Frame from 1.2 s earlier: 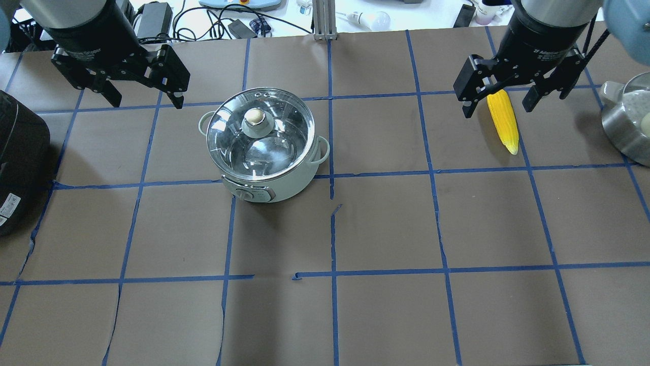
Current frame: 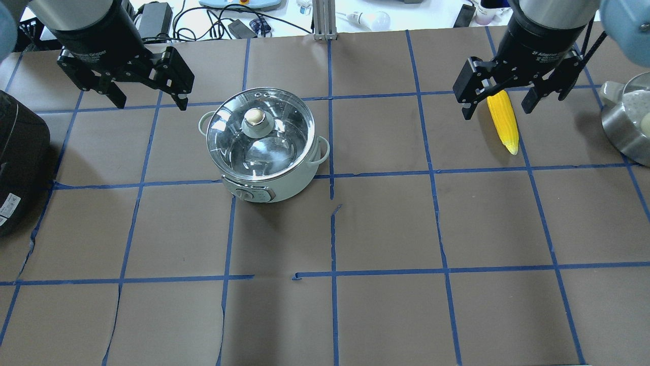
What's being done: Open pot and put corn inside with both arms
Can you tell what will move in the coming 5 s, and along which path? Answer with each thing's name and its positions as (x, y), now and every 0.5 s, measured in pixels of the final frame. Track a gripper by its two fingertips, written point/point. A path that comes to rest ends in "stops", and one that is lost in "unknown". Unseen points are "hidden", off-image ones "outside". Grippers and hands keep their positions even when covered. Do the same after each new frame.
glass pot lid: (260, 133) (260, 133) (260, 133) (260, 133) (260, 133) (260, 133) (260, 133) (260, 133) (258, 131) (241, 117) (158, 107)
robot's left gripper: (127, 105)/(184, 106) (129, 105)/(185, 105) (131, 104)/(187, 105) (146, 97)/(200, 96) (188, 84)/(234, 82) (226, 105)/(267, 101) (238, 113)/(277, 110) (240, 118)/(275, 116) (246, 122)/(270, 121) (227, 102)/(250, 101) (134, 88)/(157, 84)
robot's right gripper: (468, 115)/(522, 110) (468, 116)/(522, 110) (467, 118)/(522, 112) (468, 117)/(522, 112) (475, 110)/(529, 106) (504, 93)/(554, 95) (503, 94)/(547, 95) (496, 100)/(534, 96) (494, 110)/(529, 106) (489, 118)/(522, 115) (496, 118)/(512, 117)

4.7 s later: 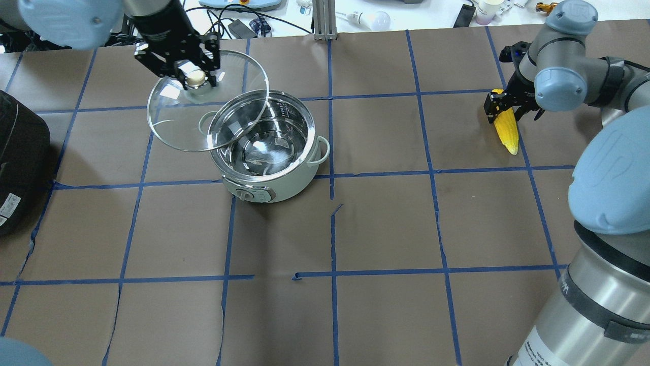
glass pot lid: (208, 101) (131, 116) (121, 149) (131, 166) (134, 167) (136, 167) (142, 167) stops
yellow corn cob: (503, 121) (500, 113) (453, 92) (335, 100) (273, 130) (256, 146) (264, 145) stops
robot's left gripper: (193, 88)/(216, 85) (106, 104)/(127, 100) (103, 141)/(122, 138) (115, 158)/(133, 156) (118, 158)/(136, 156) (120, 158)/(137, 156) (125, 158)/(143, 156) (114, 150)/(143, 149) (96, 108)/(137, 110) (125, 90)/(176, 90) (138, 97)/(190, 92)
robot's right gripper: (490, 119)/(520, 116) (500, 111)/(513, 110) (445, 84)/(459, 84) (332, 89)/(346, 89) (272, 119)/(286, 120) (256, 135)/(270, 136) (239, 130)/(277, 134) (244, 123)/(285, 124) (325, 94)/(368, 93) (432, 91)/(482, 94) (467, 103)/(523, 103)

